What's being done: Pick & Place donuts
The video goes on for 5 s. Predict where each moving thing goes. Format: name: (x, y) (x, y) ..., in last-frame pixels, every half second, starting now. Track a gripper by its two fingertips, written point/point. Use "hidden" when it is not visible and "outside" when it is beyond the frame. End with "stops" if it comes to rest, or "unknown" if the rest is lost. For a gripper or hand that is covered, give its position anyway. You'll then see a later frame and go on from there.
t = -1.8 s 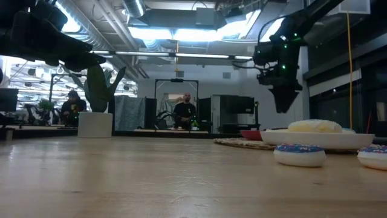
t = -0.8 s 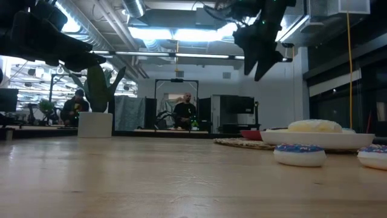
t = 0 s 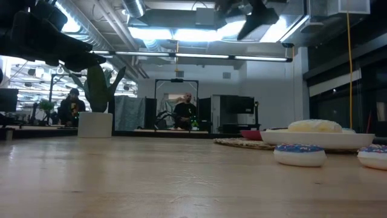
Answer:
blue frosted sprinkle donut: (380, 157) (380, 157) (380, 157) (380, 157) (380, 157) (380, 157) (380, 157) (382, 154) (384, 152) (376, 131) (348, 87)
robot's right gripper: (220, 22)/(239, 41) outside/(238, 23) (285, 18)/(299, 48) (342, 69)/(345, 90) (385, 124)/(376, 132) outside/(381, 150) outside/(377, 162) (386, 162)/(378, 162) outside/(386, 163) outside (343, 92)/(340, 95)

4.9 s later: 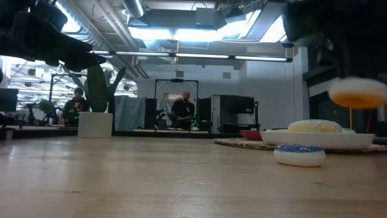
blue frosted sprinkle donut: (359, 93) (306, 64) (257, 57) (247, 63) (248, 73) (250, 83) (255, 93) (260, 103) (265, 114) (272, 125) (272, 130)
robot's right gripper: (355, 102)/(351, 104) (304, 70)/(302, 73) (253, 61)/(254, 64) (241, 66)/(243, 68) (240, 76)/(241, 77) (253, 86)/(254, 87) (260, 101)/(261, 101) (264, 106)/(266, 105) (268, 117)/(269, 117) (273, 132)/(274, 131) (269, 135)/(271, 135)

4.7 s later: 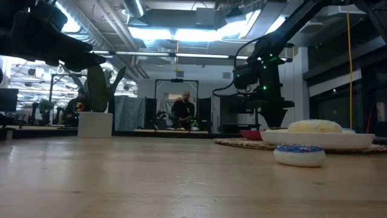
blue frosted sprinkle donut: (274, 130) (272, 130) (273, 130) (275, 129) (273, 129) (272, 130) (272, 130) (272, 130) (273, 130) (268, 122) (257, 95)
robot's left gripper: (106, 60)/(93, 50) (106, 60)/(93, 50) (106, 60)/(93, 50) (106, 60)/(93, 50) (106, 60)/(93, 50) (106, 60)/(93, 50) (106, 57)/(94, 44) (107, 60)/(106, 40) (111, 16)/outside (145, 11)/outside (157, 32)/(166, 10)
robot's right gripper: (274, 134)/(275, 134) (270, 135)/(274, 134) (272, 131)/(277, 130) (273, 131)/(278, 130) (271, 132)/(276, 130) (270, 132)/(275, 130) (271, 132)/(275, 130) (271, 132)/(275, 130) (270, 132)/(275, 130) (270, 130)/(275, 129) (259, 97)/(264, 98)

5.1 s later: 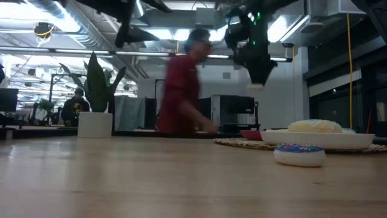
blue frosted sprinkle donut: (255, 87) (236, 58) (234, 54) (232, 53) (232, 53) (230, 53) (230, 53) (229, 55) (229, 55) (230, 41) (230, 24)
robot's left gripper: (160, 37)/(170, 14) (181, 49)/(188, 23) (204, 52)/(211, 27) (221, 60)/(228, 36) (221, 63)/(228, 41) (223, 58)/(226, 46) (224, 51)/(225, 47) (224, 50)/(224, 50) (223, 52)/(224, 52) (225, 38)/(225, 38) (224, 21)/(224, 20)
robot's right gripper: (256, 89)/(261, 90) (238, 60)/(243, 63) (235, 56)/(240, 60) (233, 54)/(238, 58) (233, 54)/(238, 58) (230, 53)/(235, 58) (228, 53)/(233, 57) (236, 55)/(240, 58) (232, 47)/(236, 51) (236, 20)/(244, 35) (228, 1)/(233, 22)

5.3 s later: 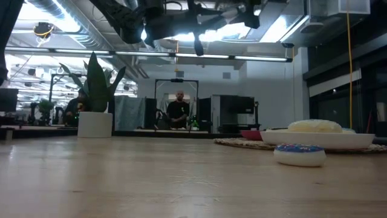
blue frosted sprinkle donut: (229, 13) (229, 13) (228, 13) (227, 12) (238, 21) (247, 37) (249, 62) (255, 87) (264, 110) (269, 126) (272, 129)
robot's left gripper: (224, 12)/(224, 12) (223, 11)/(223, 11) (223, 11)/(223, 11) (217, 1)/outside (193, 26)/(197, 14) (175, 8)/outside (155, 23)/(160, 16) (141, 51)/(145, 44) (140, 58)/(143, 51) stops
robot's right gripper: (224, 3)/(229, 24) (226, 2)/(231, 22) (228, 8)/(230, 16) (229, 12)/(229, 12) (237, 17)/(238, 18) (248, 33)/(249, 34) (248, 61)/(248, 62) (261, 89)/(262, 89) (271, 115)/(271, 115) (271, 123)/(271, 123) (272, 129)/(273, 130)

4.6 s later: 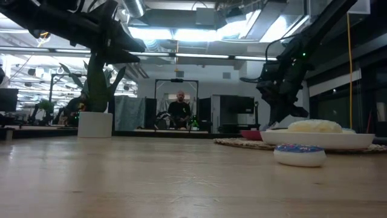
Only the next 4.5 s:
robot's left gripper: (140, 58)/(143, 51) (141, 57)/(143, 50) (141, 57)/(143, 50) (141, 57)/(143, 50) (141, 57)/(143, 50) (126, 81)/(128, 74) (121, 70)/(123, 61) (112, 70)/(111, 59) (108, 79)/(108, 70) (103, 85)/(105, 77)
robot's right gripper: (271, 125)/(271, 125) (272, 129)/(275, 131) (262, 120)/(270, 125) (267, 122)/(274, 126) (262, 110)/(269, 113) (248, 90)/(254, 95) (245, 87)/(251, 92) (242, 85)/(249, 91) (240, 83)/(247, 89) (243, 81)/(251, 85)

